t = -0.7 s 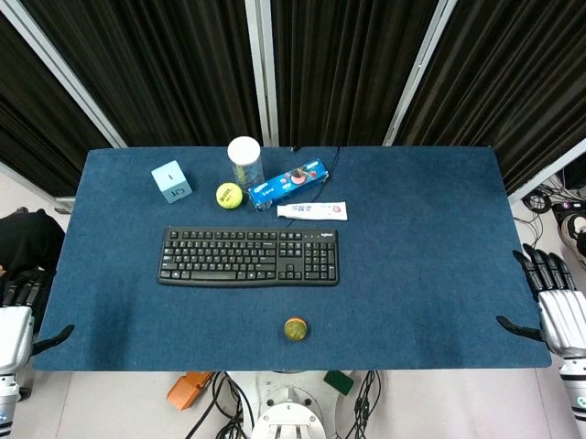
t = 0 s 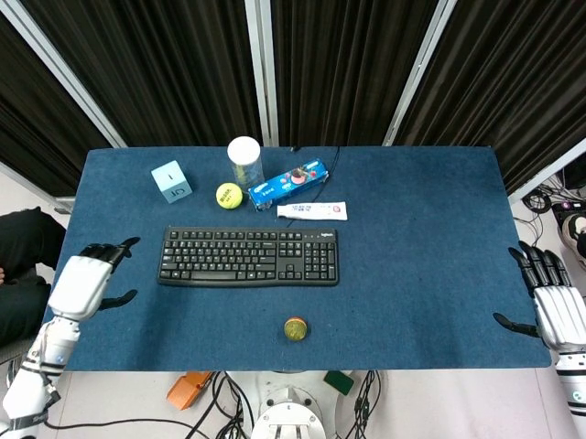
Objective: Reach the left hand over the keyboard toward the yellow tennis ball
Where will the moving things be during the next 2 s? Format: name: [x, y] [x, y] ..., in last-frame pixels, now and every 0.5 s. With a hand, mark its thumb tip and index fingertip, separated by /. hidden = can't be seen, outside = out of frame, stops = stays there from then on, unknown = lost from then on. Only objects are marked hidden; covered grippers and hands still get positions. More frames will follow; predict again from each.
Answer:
left robot hand: [136, 292]/[139, 239] [193, 262]/[212, 230] [208, 258]/[228, 230] [213, 257]/[232, 231] [210, 252]/[230, 221]

